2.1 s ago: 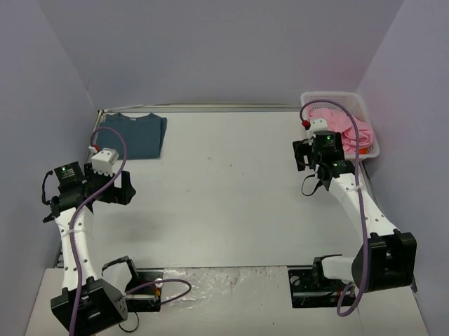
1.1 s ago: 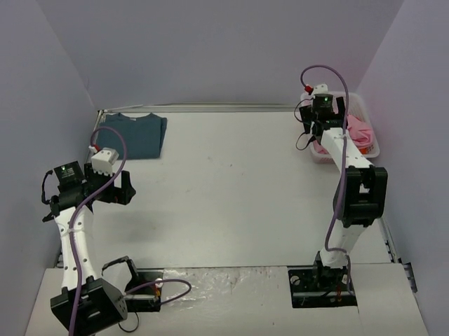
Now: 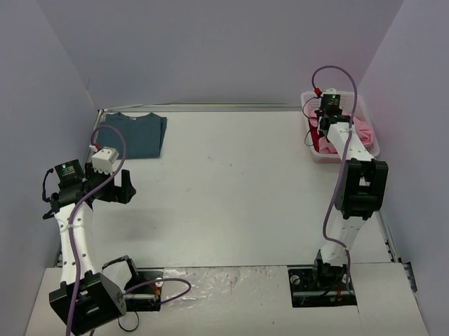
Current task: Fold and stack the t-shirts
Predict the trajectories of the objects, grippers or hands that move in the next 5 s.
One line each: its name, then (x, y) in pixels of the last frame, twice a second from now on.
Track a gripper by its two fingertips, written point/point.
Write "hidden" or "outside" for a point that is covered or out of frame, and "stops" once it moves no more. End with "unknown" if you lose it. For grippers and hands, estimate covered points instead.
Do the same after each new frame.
pink t-shirt: (341, 130) (326, 127) (292, 145) (255, 179) (246, 187) (246, 187) (246, 187) (246, 187) (246, 187) (247, 185) (252, 182)
robot's left gripper: (112, 188)/(134, 192) (111, 187)/(134, 191) (110, 186)/(133, 191) (115, 182)/(136, 189) (158, 181)/(172, 197) (169, 178)/(183, 190) (184, 185)/(184, 185) (183, 185)/(183, 185) (183, 185)/(183, 185) (183, 186)/(183, 186) (173, 155)/(179, 160)
robot's right gripper: (330, 131)/(330, 131) (316, 105)/(316, 105) (280, 117)/(292, 109) (254, 177)/(267, 157) (263, 187)/(278, 170) (278, 183)/(296, 170) (284, 191)/(301, 181) (293, 196)/(303, 189) (289, 198)/(297, 191) (289, 193)/(289, 193) (294, 159)/(294, 159)

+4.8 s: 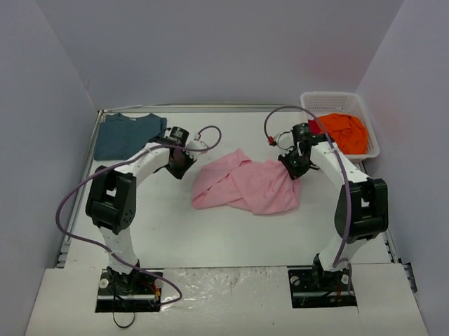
pink t-shirt: (250, 183) (255, 180) (257, 179) (255, 180) (253, 180) (236, 132) (231, 152) (238, 170) (242, 182) stops
robot's left gripper: (181, 178)/(181, 178) (188, 176)/(195, 185) (203, 192)/(209, 203) (204, 195)/(204, 196) (192, 188)/(192, 188) (147, 124)/(147, 124) (131, 178)/(131, 178) (125, 172)/(137, 179) (155, 157)/(166, 166) (201, 169)/(204, 170) (213, 176)/(217, 179)
robot's right gripper: (293, 178)/(293, 178) (294, 166)/(294, 166) (292, 173)/(292, 173) (291, 176)/(291, 176) (295, 175)/(295, 175) (302, 124)/(302, 124) (307, 158)/(307, 158) (303, 159)/(303, 159) (297, 163)/(297, 163) (290, 169)/(290, 169) (290, 171)/(290, 171)

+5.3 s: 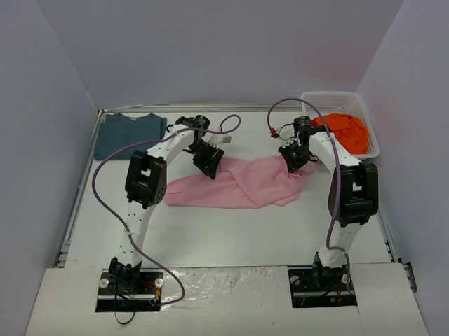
pink t-shirt: (242, 182) (242, 182) (232, 178) (222, 166) (212, 145) (214, 149) (213, 161) (221, 155) (228, 168) (230, 182) (230, 182)
robot's left gripper: (210, 176)/(214, 178) (213, 177)/(213, 177) (183, 155)/(183, 155) (170, 152)/(170, 152) (151, 132)/(151, 132) (147, 135)/(147, 135) (146, 145)/(146, 145) (157, 131)/(157, 131) (144, 189)/(155, 211) (161, 170)/(171, 178) (161, 171)/(172, 177)
robot's right gripper: (290, 172)/(290, 172) (291, 174)/(291, 174) (294, 165)/(294, 165) (296, 153)/(296, 153) (306, 125)/(306, 125) (309, 130)/(309, 130) (317, 130)/(317, 130) (308, 116)/(308, 116) (308, 162)/(324, 147) (289, 152)/(295, 147) (277, 165)/(281, 161)

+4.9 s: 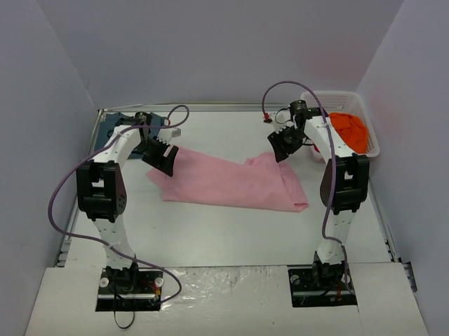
pink t-shirt: (230, 182) (230, 182) (233, 178) (244, 173) (243, 174) (241, 175) (241, 176) (241, 176) (237, 160) (234, 145) (235, 185)
robot's left gripper: (161, 171)/(172, 176) (161, 179)/(171, 185) (161, 179)/(171, 184) (157, 176)/(168, 181) (177, 161)/(185, 160) (187, 162)/(192, 159) (190, 164)/(194, 161) (198, 164)/(198, 164) (177, 140)/(177, 140) (149, 146)/(149, 146) (146, 186)/(151, 196)
robot's right gripper: (278, 161)/(283, 157) (274, 169)/(279, 166) (277, 164)/(277, 164) (288, 151)/(288, 151) (284, 171)/(284, 171) (281, 172)/(281, 172) (281, 173)/(281, 173) (280, 175)/(280, 175) (288, 138)/(288, 138) (310, 140)/(310, 140) (306, 167)/(306, 167)

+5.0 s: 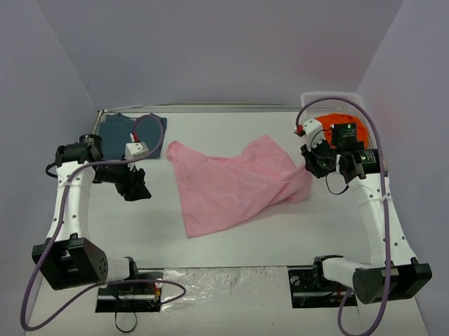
pink t-shirt: (235, 185) (237, 186) (237, 186) (237, 186) (237, 186) (237, 186) (237, 184) (237, 176) (234, 169) (236, 166) (233, 142)
robot's left gripper: (146, 186)/(151, 196) (164, 181)/(167, 185) (182, 207)/(185, 217) (187, 202)/(190, 213) (189, 204)/(191, 215) (191, 211)/(191, 211) (189, 200)/(189, 200) (152, 161)/(152, 161) (149, 154)/(149, 154) (158, 167)/(158, 167) (167, 115)/(167, 115)
robot's right gripper: (306, 167)/(306, 167) (300, 169)/(300, 169) (295, 169)/(295, 169) (292, 171)/(292, 171) (292, 172)/(292, 172) (291, 174)/(291, 174) (292, 174)/(292, 174) (305, 148)/(305, 148) (304, 142)/(304, 142) (306, 153)/(306, 153) (297, 103)/(297, 103)

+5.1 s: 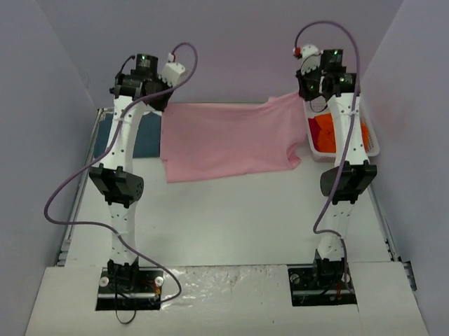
pink t-shirt: (233, 139) (228, 151) (231, 164) (231, 180) (228, 125) (230, 127) (233, 169) (232, 196) (240, 196) stops
robot's left gripper: (164, 107)/(164, 107) (117, 138)/(117, 138) (118, 125)/(118, 125) (146, 121)/(146, 121) (143, 90)/(143, 90) (131, 130)/(131, 130) (111, 112)/(111, 112) (157, 130)/(160, 132) (161, 122)/(172, 131) (157, 123)/(167, 131) (188, 157)/(188, 157)
robot's right gripper: (300, 95)/(300, 95) (336, 110)/(336, 110) (340, 108)/(340, 108) (302, 110)/(302, 110) (306, 75)/(306, 75) (323, 116)/(323, 116) (351, 92)/(351, 92) (296, 126)/(296, 126) (279, 138)/(294, 130) (293, 130)/(293, 130) (290, 155)/(290, 155)

